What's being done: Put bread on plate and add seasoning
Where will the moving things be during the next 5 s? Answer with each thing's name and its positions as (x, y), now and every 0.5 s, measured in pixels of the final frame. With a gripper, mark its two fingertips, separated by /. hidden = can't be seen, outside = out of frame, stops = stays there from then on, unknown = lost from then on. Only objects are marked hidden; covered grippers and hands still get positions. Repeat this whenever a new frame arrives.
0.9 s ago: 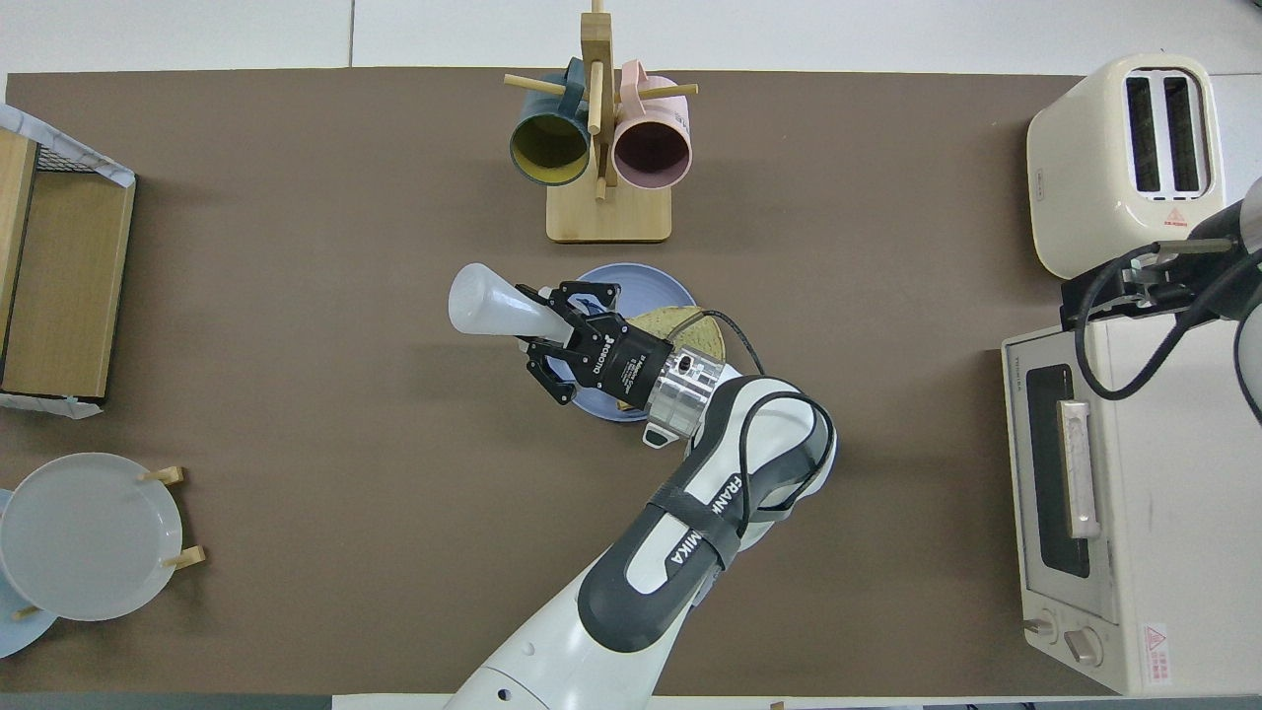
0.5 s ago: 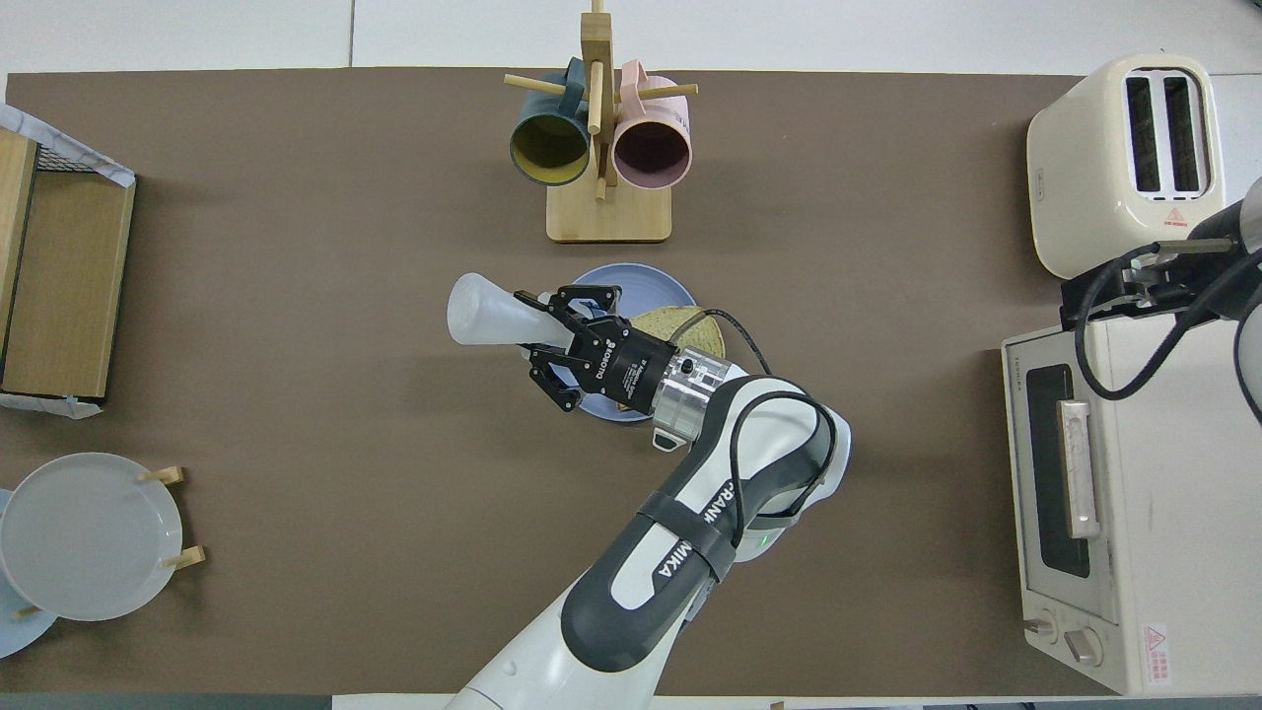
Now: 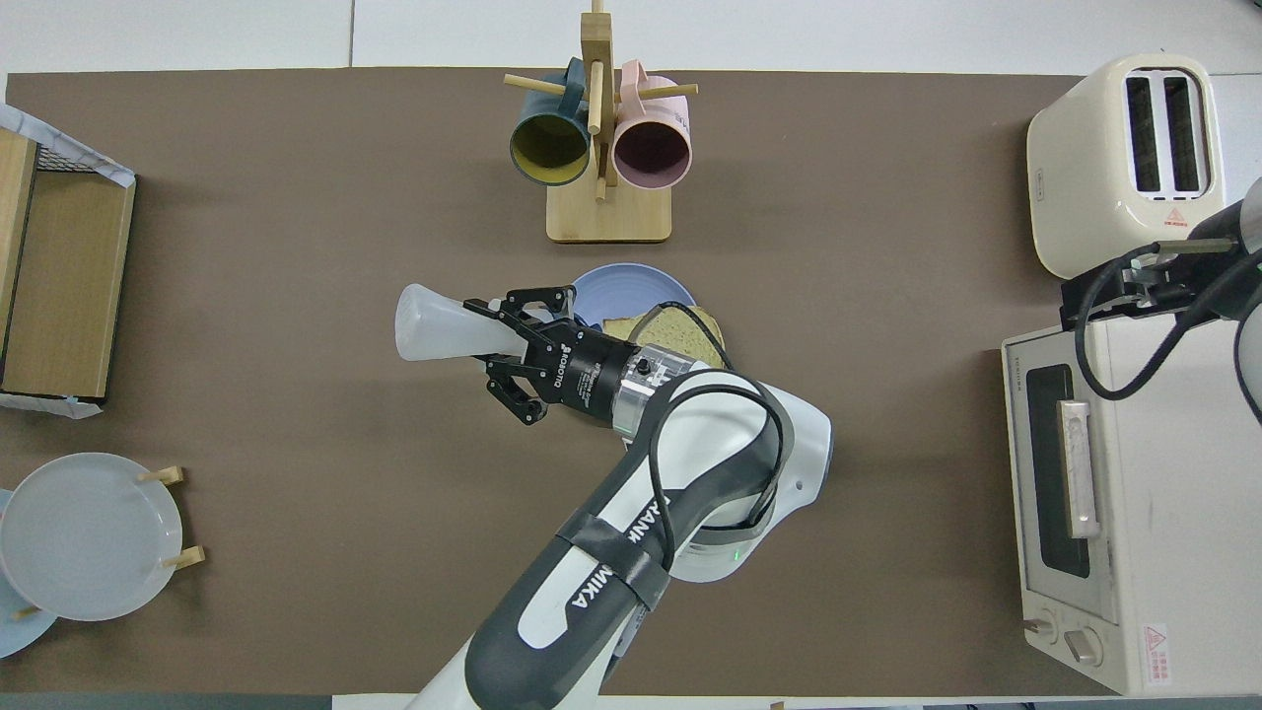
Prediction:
white squeeze bottle with blue cap: (463, 329) (410, 310) hidden hidden (292, 175) (286, 160) (302, 160) (320, 166) (359, 194) (371, 205) (377, 208)
robot's left gripper: (458, 340)/(465, 304) (408, 321)/(408, 284) (311, 262)/(295, 223) (309, 235)/(284, 202) (291, 193)/(258, 168) (307, 165)/(272, 149) (328, 166)/(292, 157) (357, 170)/(323, 166) (381, 186)/(349, 183) (394, 201)/(364, 198) (398, 206)/(368, 202)

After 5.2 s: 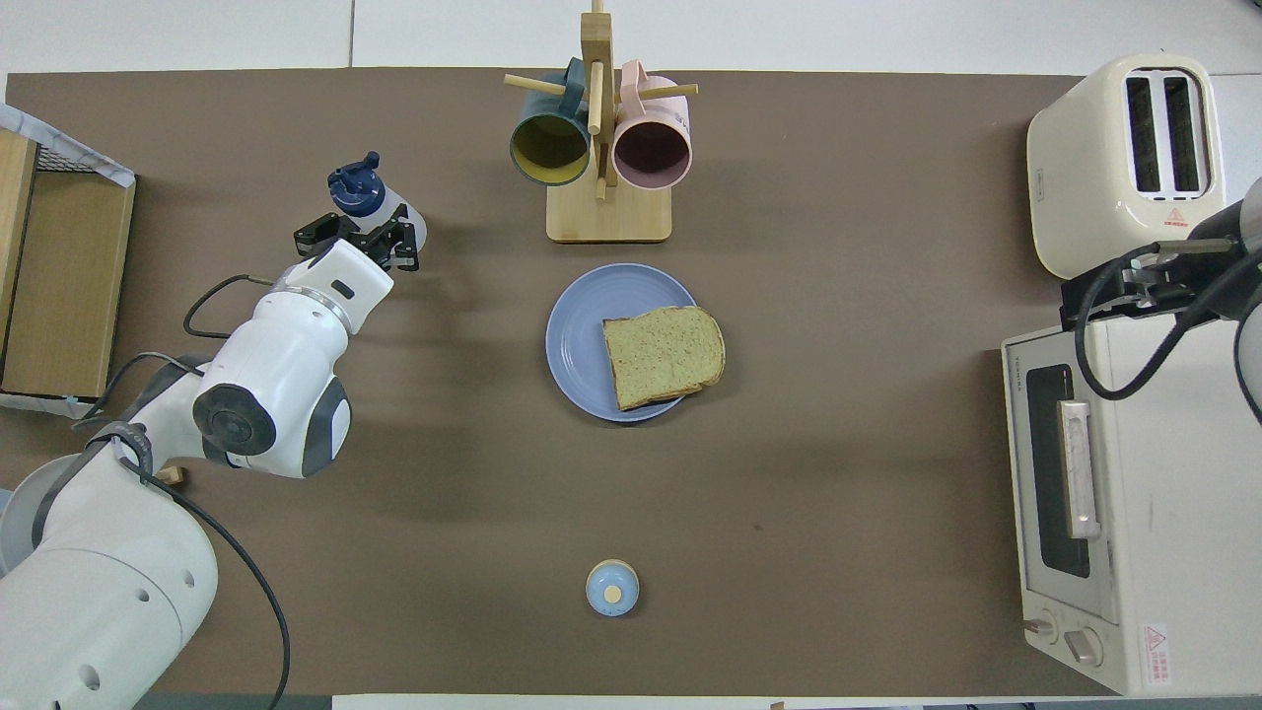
robot's left gripper: (399, 209)/(369, 205) (415, 229)/(349, 219) (411, 257)/(342, 247) (431, 295)/(360, 282) (500, 326)/(428, 312) (475, 289)/(393, 278) (351, 270)/(255, 269) (151, 302)/(46, 295) (89, 341)/outside (96, 336)/outside (117, 321)/(7, 305)

